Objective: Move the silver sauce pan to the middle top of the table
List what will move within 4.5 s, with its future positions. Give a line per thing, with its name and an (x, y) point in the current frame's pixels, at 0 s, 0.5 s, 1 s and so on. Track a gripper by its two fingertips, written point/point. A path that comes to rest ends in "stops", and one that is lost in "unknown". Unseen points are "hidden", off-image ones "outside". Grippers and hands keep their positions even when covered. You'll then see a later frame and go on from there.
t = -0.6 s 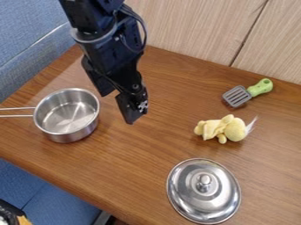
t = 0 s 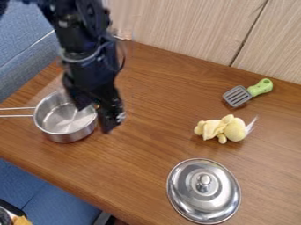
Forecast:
silver sauce pan: (65, 115) (62, 117) (59, 119) (59, 113) (72, 75) (135, 51) (169, 64) (182, 69) stops
black robot gripper: (81, 109)/(106, 132) (78, 117)/(98, 135) (76, 125)/(89, 137) (77, 124)/(85, 132) (93, 87)/(100, 97) (149, 61)/(157, 72) (181, 74)/(187, 84) (192, 79)/(200, 92) (189, 79)/(202, 99) (188, 57)/(207, 81)

